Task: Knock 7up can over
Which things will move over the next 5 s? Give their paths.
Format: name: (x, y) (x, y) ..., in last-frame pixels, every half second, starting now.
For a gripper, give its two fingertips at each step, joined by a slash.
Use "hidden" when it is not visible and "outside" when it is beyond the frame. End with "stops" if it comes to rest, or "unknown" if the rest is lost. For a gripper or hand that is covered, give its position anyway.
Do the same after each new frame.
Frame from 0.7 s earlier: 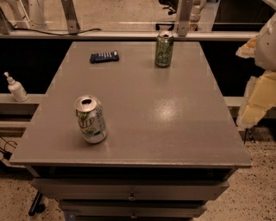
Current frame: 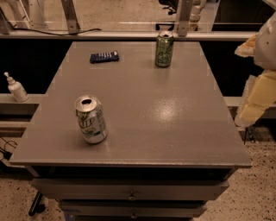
silver and green 7up can: (91, 119) (91, 119) (91, 119) (91, 119) (91, 119) (91, 119) (90, 117) (91, 111) (97, 93) (103, 76) (108, 80)
robot gripper: (238, 123)/(236, 52) (209, 128)/(214, 61) (169, 136)/(180, 74) (139, 142)/(153, 85) (112, 145)/(130, 91) (91, 143)/(110, 95) (82, 134)/(98, 100) (82, 123)/(95, 100) (90, 104)/(100, 82) (98, 88)/(105, 68) (108, 93)/(111, 74)

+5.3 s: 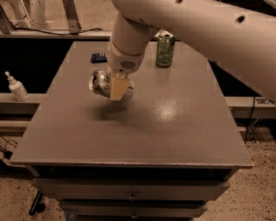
silver and green 7up can: (112, 86) (115, 91) (116, 95) (116, 97) stops
robot gripper: (115, 100)/(116, 80) (118, 105)/(118, 86) (120, 111)/(118, 87) (121, 116)/(118, 86) (121, 121)/(117, 85) (122, 123)/(118, 78) (123, 124)/(119, 78) (124, 125)/(119, 78) (125, 127)/(120, 79) (127, 126)/(122, 78) (134, 115)/(132, 68)

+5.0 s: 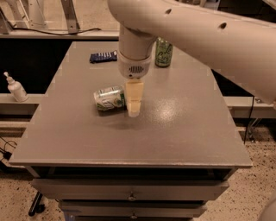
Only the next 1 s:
robot gripper: (134, 115)/(132, 68) (156, 102)/(153, 54) (184, 93)/(176, 43)

